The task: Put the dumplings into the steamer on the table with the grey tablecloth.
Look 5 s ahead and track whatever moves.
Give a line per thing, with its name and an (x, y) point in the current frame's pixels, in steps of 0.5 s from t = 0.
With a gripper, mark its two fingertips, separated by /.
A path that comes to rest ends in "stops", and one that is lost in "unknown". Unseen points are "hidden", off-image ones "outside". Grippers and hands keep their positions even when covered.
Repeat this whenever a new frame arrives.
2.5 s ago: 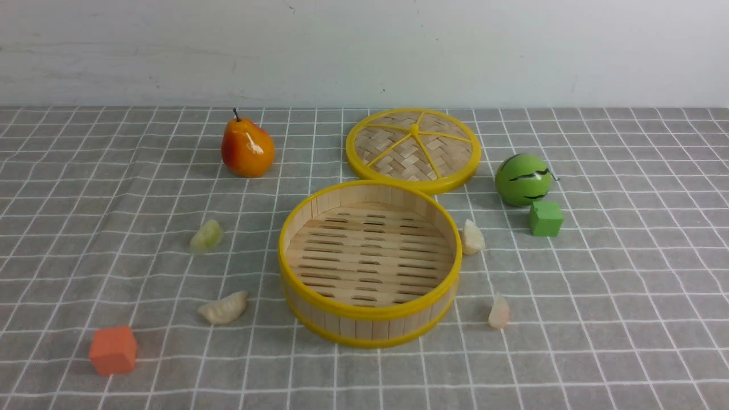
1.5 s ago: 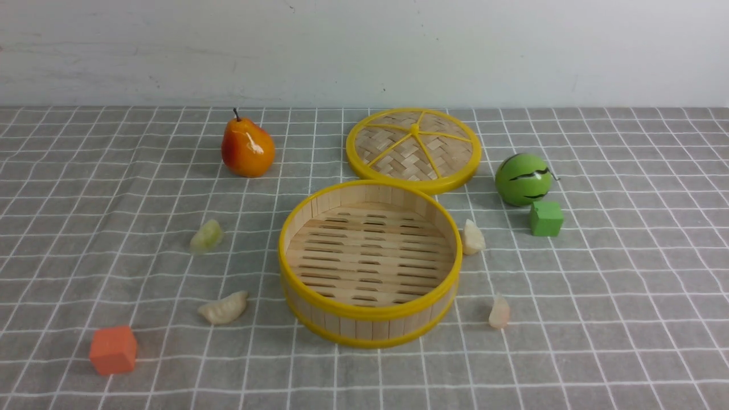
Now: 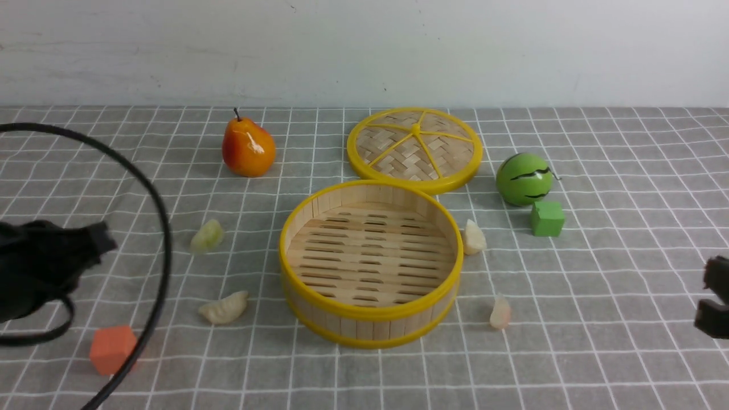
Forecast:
cream crescent dumpling: (224, 309) (224, 309) (223, 310) (226, 300) (273, 261) (348, 221) (353, 227) stops
pale green dumpling: (206, 237) hidden hidden hidden hidden (206, 237) (206, 237) (206, 237) (206, 238) (205, 246) (331, 227)
robot's left gripper: (91, 242)/(94, 241) (231, 298)/(250, 304) (220, 292)/(244, 302) (232, 300)/(244, 305) (294, 222)/(308, 219) (351, 214)/(364, 212) (314, 139)/(347, 138) (209, 229)/(240, 226) (198, 218)/(230, 218) (206, 235)/(223, 235) (328, 210)/(349, 209)
robot's right gripper: (710, 269)/(712, 269) (619, 323)/(621, 323) (613, 326)/(614, 326) (605, 328)/(606, 328) (602, 320)/(603, 320) (601, 319)/(603, 319) (601, 319)/(603, 318) (598, 316)/(600, 316) (594, 319)/(598, 318) (584, 329)/(589, 328) (584, 328)/(588, 327)

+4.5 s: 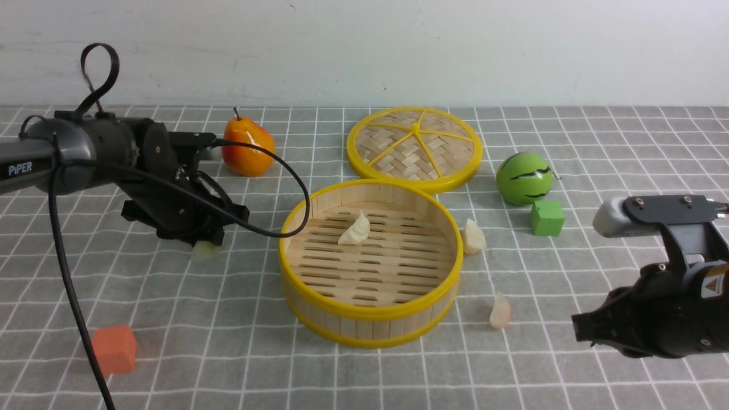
pale green dumpling: (205, 246) (331, 227) (351, 284) stops
pale pink dumpling: (499, 313) (499, 313) (499, 313) (503, 319) (507, 325) (478, 295) (420, 260) (403, 281) stops
white dumpling: (473, 238) (473, 238) (473, 238) (473, 238) (473, 238) (473, 238) (473, 238) hidden (473, 238) (466, 222) (454, 196)
robot's left gripper: (206, 235)/(223, 235) (328, 210)/(349, 209) (348, 272)/(377, 278) (297, 137)/(329, 139) (70, 221)/(70, 221) outside (7, 403)/(7, 403) outside (9, 394)/(10, 395) stops
robot's right gripper: (584, 329)/(589, 328) (584, 328)/(588, 327) (583, 339)/(590, 338) (554, 342)/(590, 339) (481, 300)/(514, 302) (500, 288)/(513, 286) (391, 263)/(403, 259) (391, 191)/(431, 183) (488, 222)/(521, 222) (454, 237)/(485, 238) (463, 227)/(483, 226)

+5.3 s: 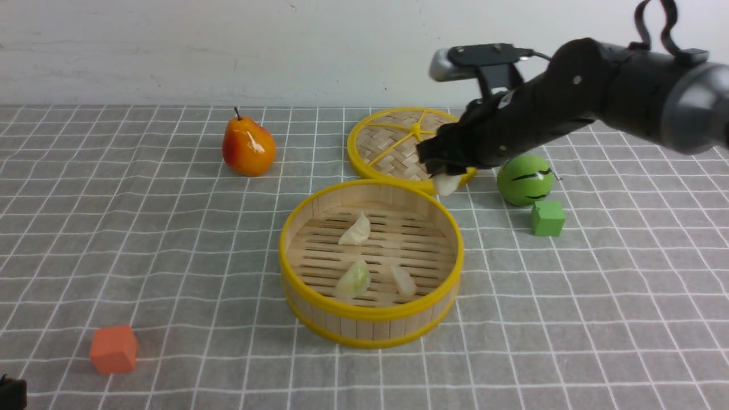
white dumpling: (447, 180) (424, 203) (402, 227) (398, 231) stops
robot's left gripper: (13, 390)/(16, 391) (13, 386)/(19, 387) (13, 386)/(19, 387) (12, 386)/(20, 387) (11, 386)/(21, 388) (7, 391)/(19, 393) (5, 392)/(19, 394) (4, 392)/(20, 395) outside outside outside
robot's right gripper: (426, 168)/(446, 164) (371, 222)/(405, 206) outside (701, 219)/(701, 219) (678, 341)/(679, 340) outside outside stops

